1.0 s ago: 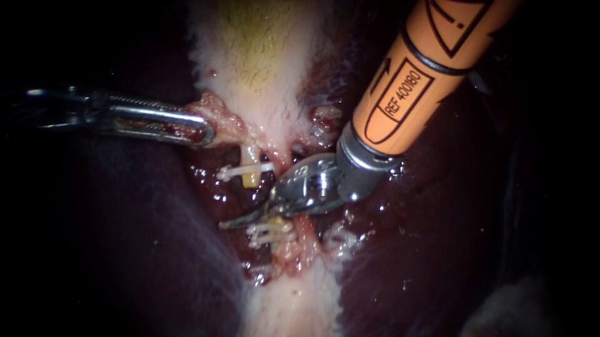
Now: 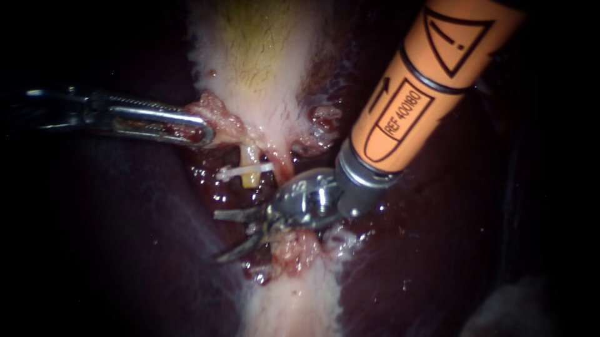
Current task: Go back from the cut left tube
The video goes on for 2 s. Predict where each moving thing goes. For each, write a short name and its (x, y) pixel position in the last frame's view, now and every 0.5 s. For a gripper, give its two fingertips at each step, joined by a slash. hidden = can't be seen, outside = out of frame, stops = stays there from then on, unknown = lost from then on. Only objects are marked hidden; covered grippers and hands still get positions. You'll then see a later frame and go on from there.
left gripper: (214, 132)/(210, 138) (208, 133)/(204, 139) (208, 133)/(204, 139) (219, 131)/(215, 137) (241, 124)/(238, 130)
right gripper: (214, 215)/(214, 260) (284, 211)/(291, 267) (352, 179)/(356, 238) (366, 169)/(371, 229) (367, 168)/(371, 228)

